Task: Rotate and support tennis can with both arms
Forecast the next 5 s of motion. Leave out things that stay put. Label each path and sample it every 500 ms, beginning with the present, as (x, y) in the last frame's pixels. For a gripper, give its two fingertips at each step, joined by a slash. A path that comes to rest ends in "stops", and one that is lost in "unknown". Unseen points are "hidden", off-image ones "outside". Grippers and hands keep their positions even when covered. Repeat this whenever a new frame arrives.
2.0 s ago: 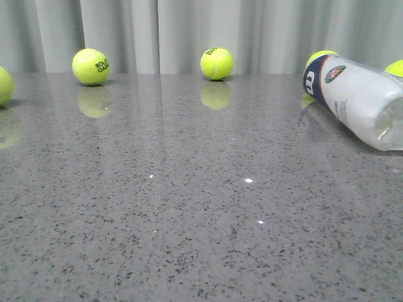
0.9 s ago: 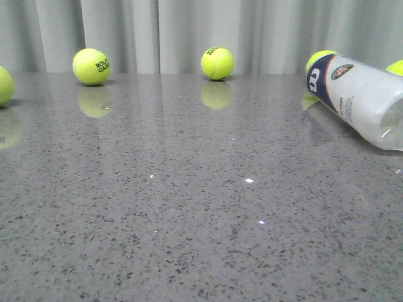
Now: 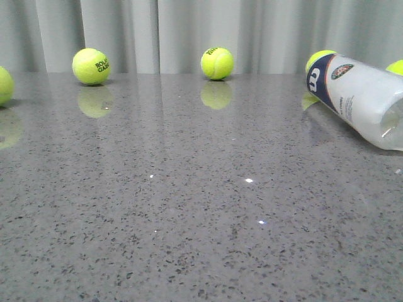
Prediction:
white and blue tennis can: (360, 100) (360, 100) (356, 101) (331, 64) (290, 84) (248, 104) (240, 109) (239, 105) stops
robot's right gripper: outside outside (363, 113)/outside (345, 84)/(381, 88) (285, 119)/(280, 104) (275, 138)/(268, 121) (277, 140)/(267, 120) (270, 56)/(266, 41) (285, 9)/(285, 9) outside outside

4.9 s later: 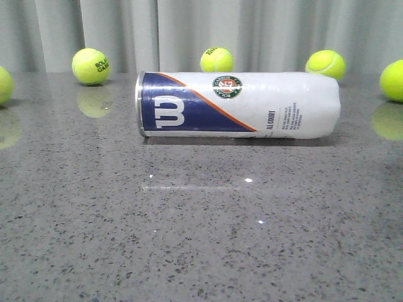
white and blue tennis can: (238, 105) (239, 109) (238, 107) (238, 106) (238, 107) (238, 105) (247, 91) (212, 22) (138, 1) (156, 21) (160, 40)
robot's left gripper: outside outside outside outside (71, 83)/(98, 43) (181, 105)/(205, 72) (221, 73)/(223, 69) outside outside outside outside

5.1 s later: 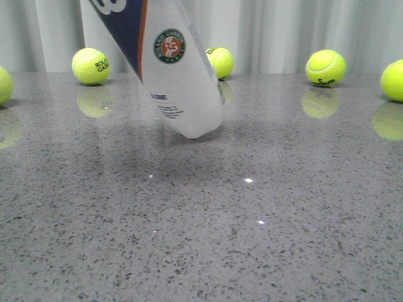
white and blue tennis can: (159, 43) (133, 35) (133, 33) (139, 33) stops

